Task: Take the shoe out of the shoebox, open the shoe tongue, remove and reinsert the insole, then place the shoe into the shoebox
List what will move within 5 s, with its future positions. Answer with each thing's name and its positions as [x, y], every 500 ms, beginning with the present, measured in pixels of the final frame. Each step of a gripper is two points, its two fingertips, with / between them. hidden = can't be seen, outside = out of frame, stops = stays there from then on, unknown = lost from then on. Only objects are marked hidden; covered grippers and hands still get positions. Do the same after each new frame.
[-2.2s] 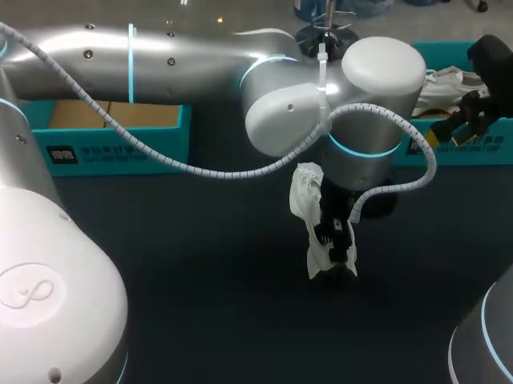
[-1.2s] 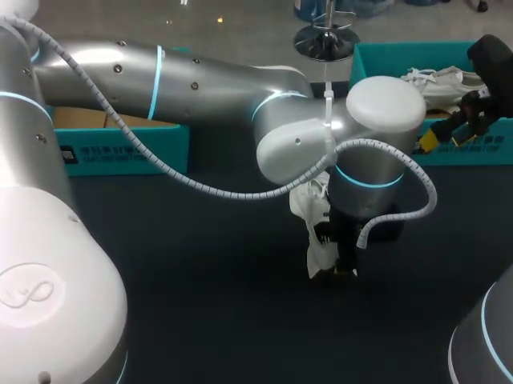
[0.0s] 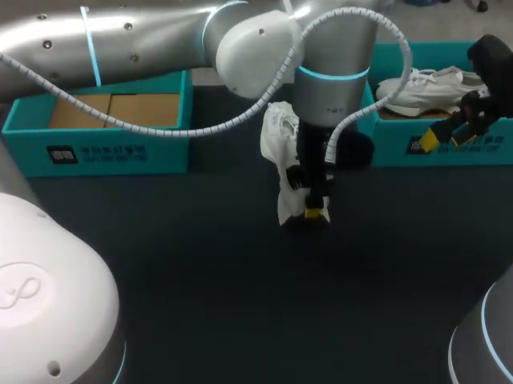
white sneaker with black logo: [296, 165] [296, 159] [296, 154] [297, 148] [246, 123] [196, 98] [145, 83] [119, 82] [114, 77] [75, 54] [51, 52]
robot's left gripper: [309, 212]/[310, 216] [316, 207]/[317, 211] [315, 207]/[316, 211] [312, 196]/[313, 200] [244, 150]/[245, 153] [210, 129]/[211, 132] [157, 111]/[158, 113] [135, 105]/[136, 107] [134, 104]/[136, 106] [87, 72]/[89, 73] [66, 69]/[68, 70]

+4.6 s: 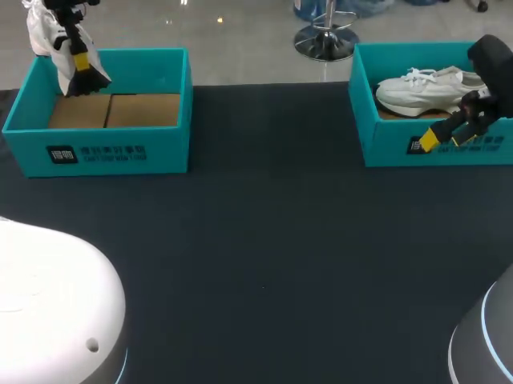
white sneaker with black logo: [66, 48] [47, 53] [39, 56] [44, 64] [58, 68] [68, 62] [76, 67] [86, 76] [90, 73] [76, 74] [89, 90]
robot's left gripper: [81, 67]/[82, 69] [63, 68]/[64, 70] [52, 72]/[54, 73] [52, 75]/[53, 76] [42, 88]/[41, 90] [24, 89]/[21, 91] [13, 84]/[7, 85] [14, 84]/[8, 85] [17, 70]/[12, 69] [4, 65]/outside [20, 81]/[15, 81]

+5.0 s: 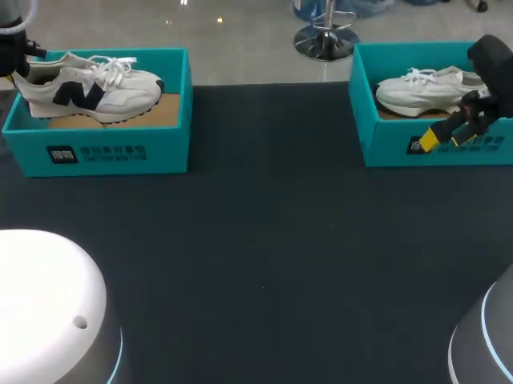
white sneaker with black logo: [89, 90] [95, 91] [103, 108] [104, 121] [104, 127] stops
robot's left gripper: [20, 81]/[15, 81] [27, 85]/[22, 85] [38, 102]/[33, 101] [41, 116]/[37, 115] [39, 127]/[34, 126] [47, 125]/[28, 122] [55, 96]/[14, 95] [48, 76]/[5, 76] stops
robot's right gripper: [424, 148]/[452, 142] [424, 148]/[452, 142] [424, 148]/[452, 142] [424, 148]/[452, 142] [424, 148]/[452, 142] [424, 148]/[452, 142] [424, 148]/[452, 142] [424, 148]/[452, 142] [432, 147]/[462, 140] [437, 92]/[474, 89] [426, 66]/[464, 63]

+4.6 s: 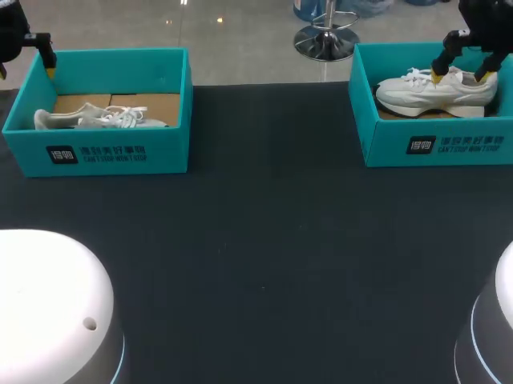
robot's right gripper: [435, 84]/[473, 81] [425, 65]/[464, 62] [432, 63]/[472, 60] [455, 64]/[495, 61] [456, 69]/[495, 67] [463, 73]/[502, 71] [466, 71]/[503, 68] [468, 76]/[504, 73] [465, 81]/[500, 79] [476, 82]/[494, 81] [485, 81]/[489, 81]

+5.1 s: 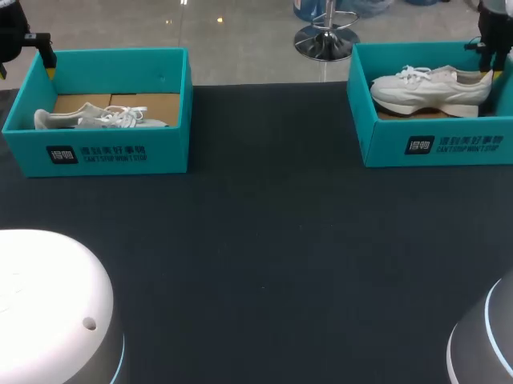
white sneaker: [432, 92] [443, 68] [461, 33] [465, 20] [467, 14] [463, 13] [436, 29] [399, 60] [374, 88] [359, 105] [342, 122]
robot's right gripper: [486, 80]/[490, 80] [498, 58]/[502, 57] outside outside outside outside outside [462, 40]/[467, 39] [452, 60]/[456, 60] [450, 67]/[455, 67] [407, 113]/[412, 112]

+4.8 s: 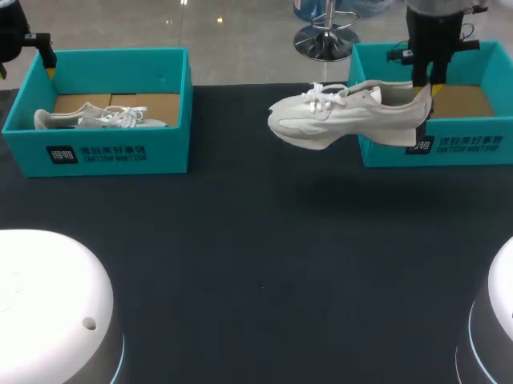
white sneaker: [350, 114] [329, 134] [307, 154] [289, 171] [285, 182] [285, 205] [286, 221] [286, 227] [285, 231] [284, 235] [284, 236]
robot's right gripper: [424, 94]/[429, 93] [388, 131]/[393, 131] [366, 152]/[370, 152] [365, 151]/[369, 151] [360, 165]/[365, 165] [358, 186]/[362, 186] [355, 201]/[358, 200] [354, 216]/[357, 215] [343, 220]/[356, 219] [328, 198]/[368, 184] [348, 211]/[376, 183]

